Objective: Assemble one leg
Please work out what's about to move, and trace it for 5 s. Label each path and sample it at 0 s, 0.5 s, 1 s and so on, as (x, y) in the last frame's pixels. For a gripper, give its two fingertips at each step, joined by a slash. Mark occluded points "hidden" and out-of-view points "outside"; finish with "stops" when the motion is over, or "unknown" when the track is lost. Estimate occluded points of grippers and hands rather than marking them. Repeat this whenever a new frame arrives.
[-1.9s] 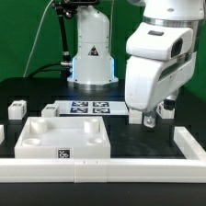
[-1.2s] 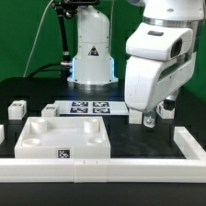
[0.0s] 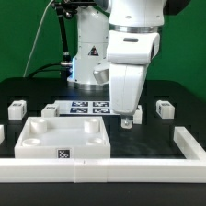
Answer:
white square tabletop: (64, 139) (64, 139) (64, 139) (64, 139) (64, 139) (63, 139) (62, 140) (81, 141) (103, 142) (124, 143) (143, 145)
gripper: (127, 125)/(132, 110) (124, 126)/(124, 112) (112, 127)/(110, 113) (95, 125)/(93, 112) (74, 129)/(74, 116) (69, 134)/(70, 120) (69, 127)/(69, 126) (69, 127)/(70, 126) (102, 128)/(102, 127) (133, 130)/(133, 129) (140, 132)/(139, 130)

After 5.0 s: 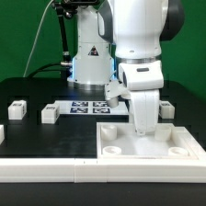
gripper: (140, 132)/(139, 130) (141, 138)/(137, 125) (141, 139)/(137, 125) (141, 116)/(139, 105) (138, 114)/(140, 104) (133, 107)/(151, 100) (138, 105)/(164, 100) (146, 104)/(169, 99) (146, 104)/(169, 99) (154, 101)/(177, 96) (154, 101)/(177, 96)

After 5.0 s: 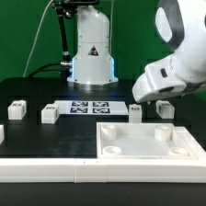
white table leg with tags: (165, 109) (165, 109) (165, 109) (167, 109) (167, 95) (168, 88) (166, 82) (164, 79) (164, 79) (166, 80) (173, 86)
gripper: (154, 101)/(177, 96) (155, 107)/(177, 104) (158, 108)/(176, 105) (162, 107)/(172, 105) (161, 92)/(171, 90) (162, 82)/(172, 80) (159, 80)/(170, 79) (156, 77)/(168, 75) (153, 78)/(165, 76) (154, 78)/(166, 76) (166, 84)/(178, 81)

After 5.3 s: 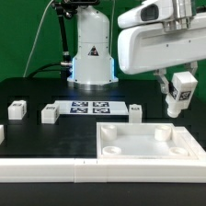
white table leg with tags: (181, 93) (188, 106) (183, 111) (185, 122) (183, 131) (182, 133) stops
gripper: (173, 95)/(186, 92) (176, 104)/(189, 101) (171, 108)/(184, 105) (174, 123)/(187, 119) (172, 131)/(185, 128) (170, 132)/(184, 130) (162, 134)/(191, 128) (162, 132)/(192, 127) (164, 115)/(195, 110) (171, 119)/(203, 110) (169, 126)/(201, 115)

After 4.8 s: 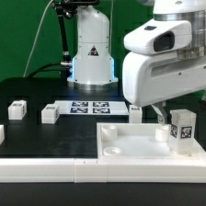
gripper: (169, 123)/(201, 112) (175, 124)/(195, 117) (176, 123)/(192, 118) (173, 122)/(192, 121) (173, 120)/(188, 124) (169, 119)/(197, 123) (163, 121)/(203, 119) (164, 126)/(198, 121) (173, 125)/(189, 123) (171, 124)/(190, 124) (169, 124)/(183, 127)

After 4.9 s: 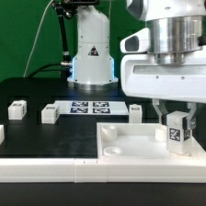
gripper: (169, 125)/(185, 127) (175, 123)/(182, 127) (166, 121)/(192, 128) (160, 128)/(201, 129) (164, 129)/(195, 128) (170, 129)/(188, 129) (170, 128)/(186, 131) (174, 127)/(182, 132) (177, 127)/(184, 133) (170, 125)/(198, 133) (161, 128)/(201, 131)

